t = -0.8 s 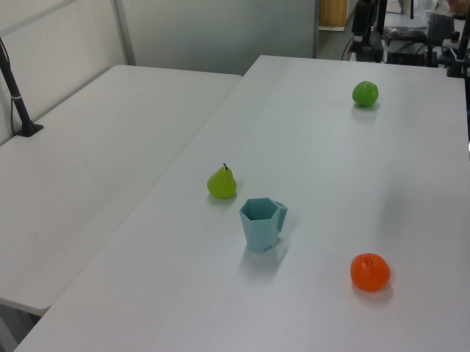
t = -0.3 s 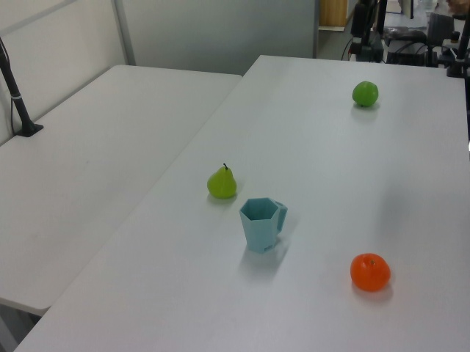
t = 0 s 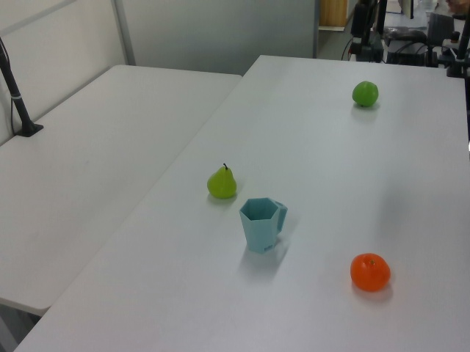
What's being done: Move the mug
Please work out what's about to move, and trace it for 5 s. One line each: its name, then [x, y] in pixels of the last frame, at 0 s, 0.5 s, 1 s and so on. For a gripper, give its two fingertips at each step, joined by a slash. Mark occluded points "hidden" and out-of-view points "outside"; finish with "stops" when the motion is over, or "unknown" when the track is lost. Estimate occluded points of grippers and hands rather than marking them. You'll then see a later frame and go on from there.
light blue hexagonal mug: [262, 224] [262, 224] [262, 224] [262, 224] [262, 224] [262, 224] [260, 224] [258, 224] [257, 221] [258, 206] [278, 154]
gripper: [363, 45]/[355, 54] [360, 49]/[355, 59] [340, 65]/[352, 77] [309, 103]/[323, 116] [289, 145]/[300, 158] [277, 177]/[288, 190] [274, 197]/[285, 211] [277, 209]/[286, 222] [279, 214]/[283, 220] [279, 200]/[283, 206] [303, 141]/[306, 146]

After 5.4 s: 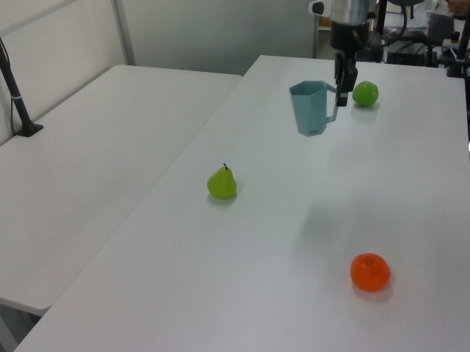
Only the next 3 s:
light blue hexagonal mug: [311, 107] [339, 109] [346, 123] [342, 134] stops
gripper: [339, 102]/[340, 106] [367, 102]/[367, 105] [372, 119]/[372, 123] [367, 132]/[366, 136] [370, 132]/[368, 142] [375, 120]/[373, 134] [369, 68]/[357, 79]

